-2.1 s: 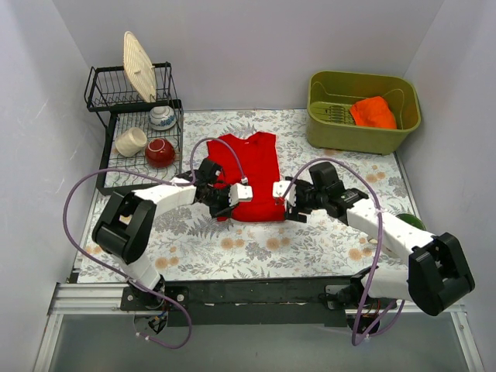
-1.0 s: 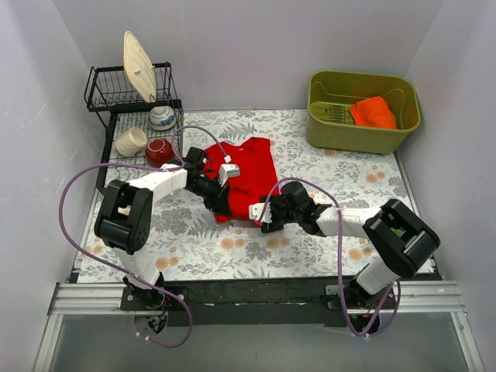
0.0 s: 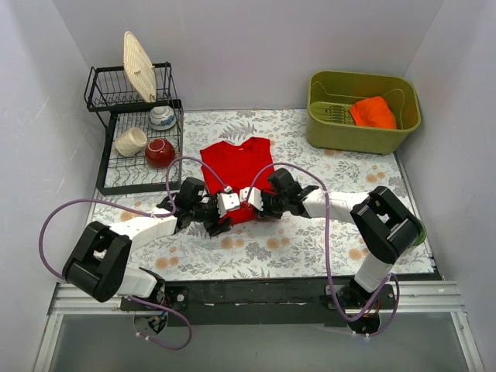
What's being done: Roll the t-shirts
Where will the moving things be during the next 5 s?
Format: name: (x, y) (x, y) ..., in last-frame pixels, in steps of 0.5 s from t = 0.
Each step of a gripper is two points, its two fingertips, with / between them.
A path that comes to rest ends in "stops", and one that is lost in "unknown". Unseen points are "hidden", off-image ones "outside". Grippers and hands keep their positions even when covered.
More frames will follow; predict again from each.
red t-shirt: (239, 181) (240, 183) (241, 189) (242, 190) (243, 188) (243, 185) (243, 184) (244, 184) (245, 183) (244, 185) (242, 187)
robot's left gripper: (226, 213)/(231, 228) (227, 219)/(227, 221) (223, 221)/(224, 223) (220, 229)/(220, 230) (219, 212)/(220, 213) (210, 199)/(214, 205) (226, 204)/(228, 219) (228, 210)/(229, 216) (231, 209)/(232, 212) (232, 212)/(232, 215) (228, 212)/(229, 214)
robot's right gripper: (261, 214)/(261, 210) (261, 215)/(261, 212) (267, 222)/(267, 218) (272, 219)/(271, 216) (271, 210)/(270, 209) (271, 209)/(271, 207) (271, 207)/(271, 206) (270, 210)/(270, 206) (288, 201)/(289, 179) (270, 218)/(268, 193) (265, 219)/(262, 196)

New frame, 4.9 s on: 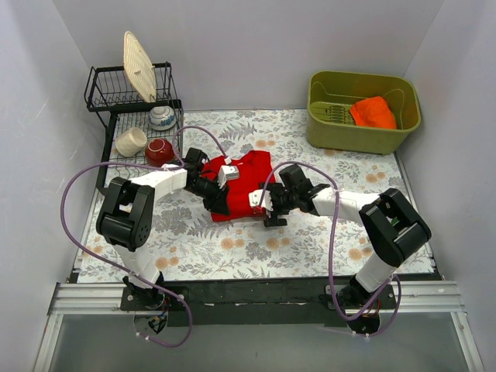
red t-shirt: (243, 187) (241, 187) (241, 187) (243, 191) (248, 203) (248, 201) (250, 199) stops
robot's left gripper: (229, 212)/(230, 214) (225, 207)/(229, 217) (226, 208)/(230, 225) (223, 218)/(224, 220) (222, 222)/(223, 224) (222, 215)/(222, 216) (215, 204)/(216, 209) (225, 201)/(226, 220) (232, 202)/(232, 220) (232, 212)/(232, 228) (233, 214)/(233, 216)
robot's right gripper: (266, 220)/(263, 196) (263, 205)/(262, 201) (262, 208)/(262, 205) (263, 214)/(263, 211) (269, 225)/(269, 222) (268, 219)/(267, 217) (270, 216)/(270, 215) (271, 214)/(271, 214) (271, 215)/(271, 214) (271, 215)/(271, 214) (275, 208)/(274, 200)

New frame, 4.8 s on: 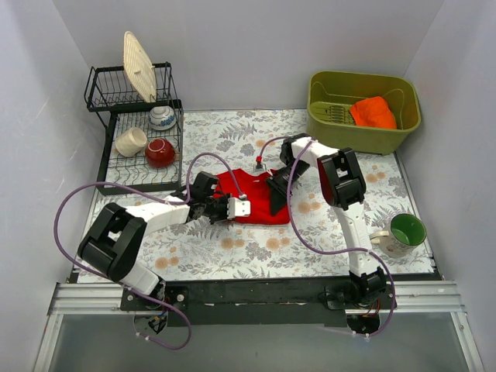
red t-shirt: (250, 198) (254, 193) (251, 192) (249, 191) (247, 191) (247, 193) (250, 198) (252, 206) (253, 215) stops
robot's left gripper: (232, 214)/(232, 217) (234, 209)/(235, 210) (233, 207)/(234, 209) (234, 207)/(235, 208) (232, 207)/(232, 208) (225, 205)/(229, 213) (226, 204)/(230, 220) (228, 215)/(228, 218) (228, 223)/(228, 226) (228, 218)/(228, 219) (220, 200)/(222, 211)
robot's right gripper: (271, 215)/(271, 213) (292, 202)/(293, 183) (275, 218)/(272, 193) (272, 219)/(269, 197) (270, 207)/(269, 186) (266, 197)/(266, 197) (271, 211)/(271, 210) (273, 216)/(272, 215) (278, 231)/(277, 230) (278, 224)/(278, 223) (276, 220)/(276, 219)

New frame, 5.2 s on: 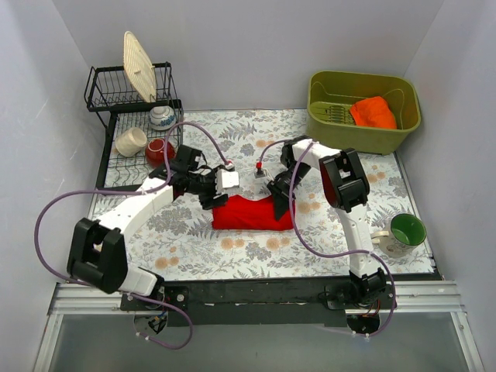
red t-shirt: (253, 214) (253, 212) (254, 211) (253, 210) (248, 212) (246, 210) (242, 207) (241, 209) (248, 218) (252, 219) (252, 215)
robot's left gripper: (225, 189)/(226, 205) (234, 215)/(233, 230) (233, 223)/(232, 226) (234, 224)/(234, 226) (232, 225)/(232, 226) (232, 220)/(232, 221) (228, 218)/(229, 219) (220, 205)/(223, 212) (214, 186)/(222, 195) (226, 207)/(230, 221) (245, 199)/(247, 216)
robot's right gripper: (276, 219)/(276, 219) (277, 217)/(277, 216) (275, 218)/(276, 213) (290, 195)/(293, 173) (281, 231)/(276, 207) (274, 230)/(267, 206) (263, 210)/(260, 196) (261, 203)/(259, 200) (266, 221)/(265, 218) (267, 226)/(266, 224) (266, 220)/(266, 219)

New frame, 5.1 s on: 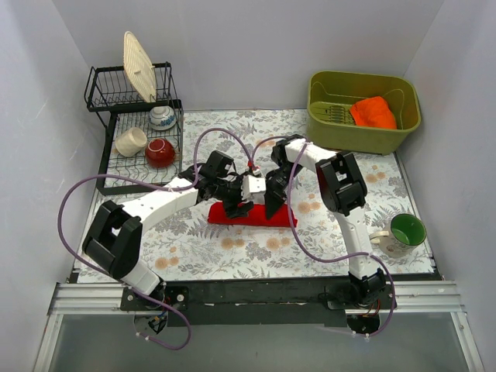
red t-shirt: (253, 215) (255, 214) (256, 211) (255, 210) (255, 209) (255, 209) (254, 205) (261, 184) (293, 135) (324, 92) (345, 83)
robot's left gripper: (247, 198)/(248, 215) (244, 212)/(244, 221) (243, 212)/(244, 217) (243, 211)/(244, 215) (244, 211)/(245, 214) (244, 210)/(244, 213) (241, 206)/(242, 209) (223, 161)/(230, 168) (191, 122)/(203, 131) (193, 131)/(205, 139) (200, 139)/(211, 146)
robot's right gripper: (267, 218)/(267, 217) (270, 216)/(270, 215) (291, 192)/(295, 174) (275, 228)/(271, 202) (265, 223)/(259, 198) (257, 219)/(250, 196) (250, 212)/(245, 201) (250, 206)/(247, 200) (275, 141)/(277, 136) (326, 87)/(332, 84) (348, 80)/(355, 78)

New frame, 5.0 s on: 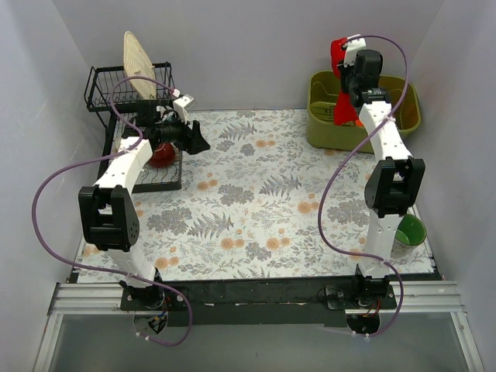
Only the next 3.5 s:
red t-shirt: (344, 82) (356, 98) (353, 102) (353, 105) (353, 105) stops
robot's left gripper: (199, 138)/(210, 146) (201, 144)/(212, 151) (201, 153)/(212, 160) (202, 157)/(213, 163) (202, 157)/(213, 164) (202, 160)/(213, 167) (199, 118)/(216, 130) (200, 122)/(219, 132)
robot's right gripper: (347, 80)/(354, 78) (362, 98)/(369, 97) (356, 115)/(362, 113) (356, 118)/(362, 116) (358, 120)/(362, 119) (350, 120)/(367, 116) (317, 72)/(344, 60) (270, 148)/(290, 131)

